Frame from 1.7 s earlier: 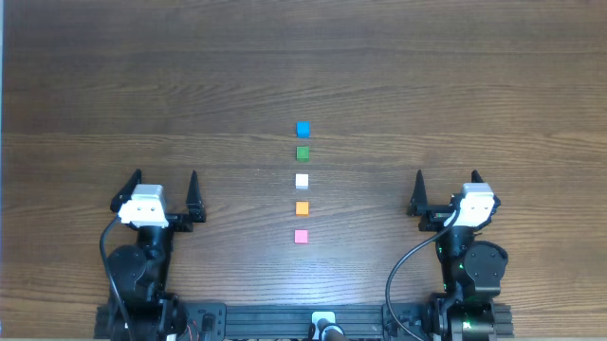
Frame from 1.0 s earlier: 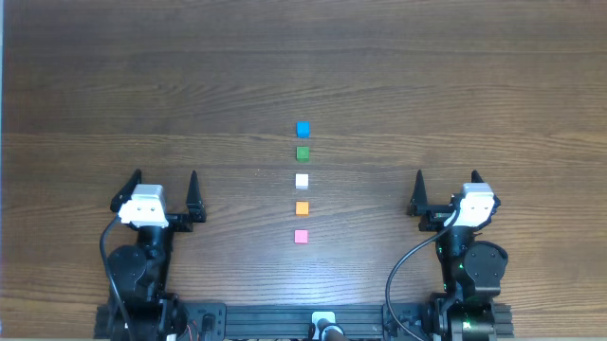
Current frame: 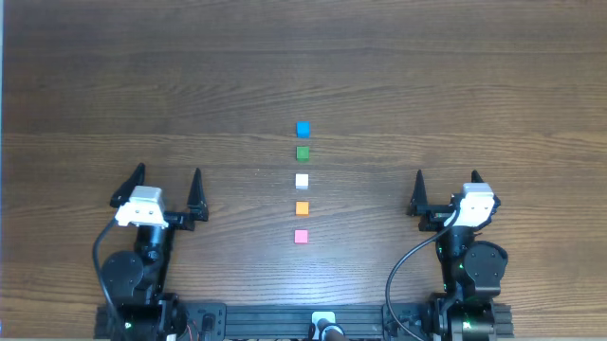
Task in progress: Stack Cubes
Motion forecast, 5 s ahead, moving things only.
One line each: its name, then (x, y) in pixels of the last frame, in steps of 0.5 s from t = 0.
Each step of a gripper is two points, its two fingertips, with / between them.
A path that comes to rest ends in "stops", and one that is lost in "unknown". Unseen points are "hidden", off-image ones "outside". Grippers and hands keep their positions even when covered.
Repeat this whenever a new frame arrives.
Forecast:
robot's left gripper: (145, 166)/(197, 171) (143, 176)/(197, 188) (193, 189)/(237, 196) (271, 212)/(319, 229) (295, 221)/(339, 230) (289, 235)/(334, 232) (287, 242)/(331, 238) (284, 241)/(327, 239) (284, 239)/(318, 239) (286, 238)/(313, 239) (289, 238)/(308, 239)

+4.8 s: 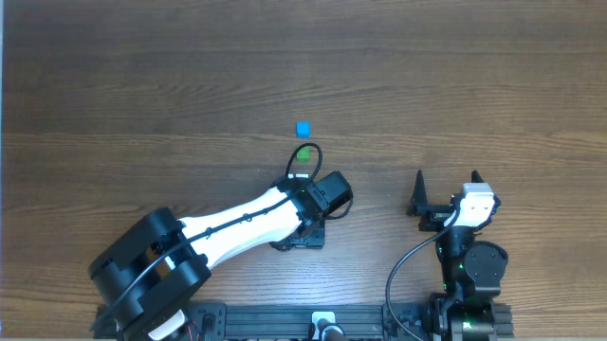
robot's left gripper: (287, 238)/(310, 239) (291, 238)/(305, 238) (293, 238)/(302, 238) (293, 232)/(303, 233) (298, 186)/(307, 186) (297, 174)/(307, 174) (295, 180)/(305, 180) stops

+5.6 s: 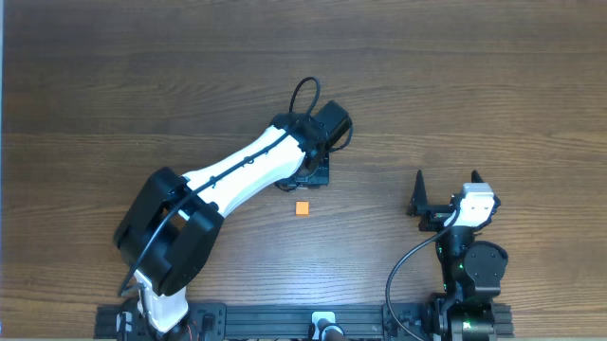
robot's left gripper: (299, 180)/(308, 180) (298, 180)/(307, 180) (298, 180)/(307, 180) (294, 179)/(309, 180) (286, 183)/(313, 184) (292, 207)/(323, 209) (293, 216)/(324, 216) (293, 214)/(315, 213) (292, 216)/(313, 216) (299, 215)/(307, 215) (298, 212)/(307, 212)

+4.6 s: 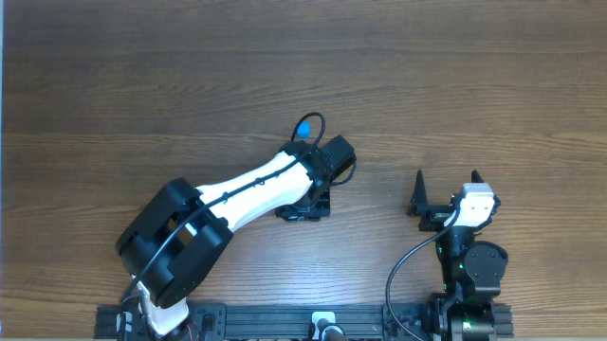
robot's left gripper: (299, 215)/(307, 215) (299, 206)/(308, 205) (293, 174)/(303, 173) (299, 177)/(308, 178) (298, 178)/(307, 179) (297, 180)/(307, 180) (297, 180)/(306, 180) (298, 179)/(307, 179) (297, 179)/(307, 179) (297, 180)/(306, 180) (290, 178)/(316, 179)

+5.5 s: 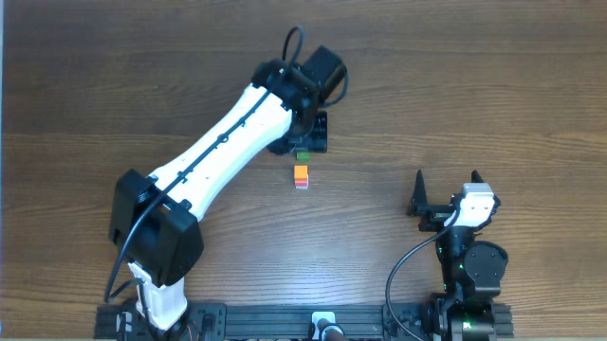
robot's left gripper: (289, 148)/(315, 148) (254, 140)/(303, 142) (123, 174)/(190, 158) (95, 222)/(146, 194) (120, 191)/(165, 169) (108, 207)/(149, 183) (140, 186)/(180, 173) (157, 191)/(196, 180) (158, 192)/(197, 181) (134, 183)/(172, 168) (137, 179)/(174, 166)

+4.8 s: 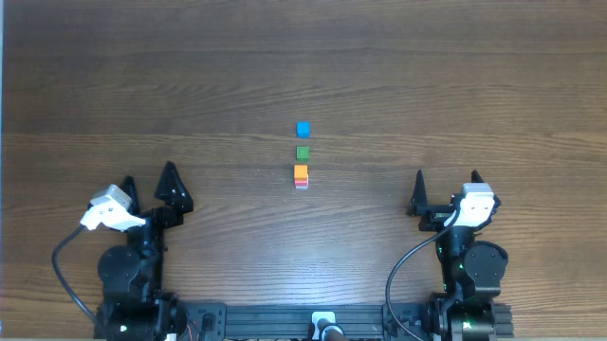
robot's left gripper: (132, 178)/(170, 164) (137, 179)/(175, 166) (137, 179)/(175, 166) (137, 179)/(175, 166) (130, 175)/(182, 171) (139, 177)/(189, 176) (140, 177)/(190, 176) (136, 174)/(187, 174) stops
robot's right gripper: (420, 172)/(472, 171) (420, 172)/(471, 171) (420, 172)/(472, 171) (420, 172)/(471, 171) (420, 172)/(471, 171) (410, 174)/(461, 166) (414, 117)/(475, 102) (292, 111)/(342, 93) (277, 126)/(323, 116) (278, 144)/(322, 140) (281, 151)/(323, 149)

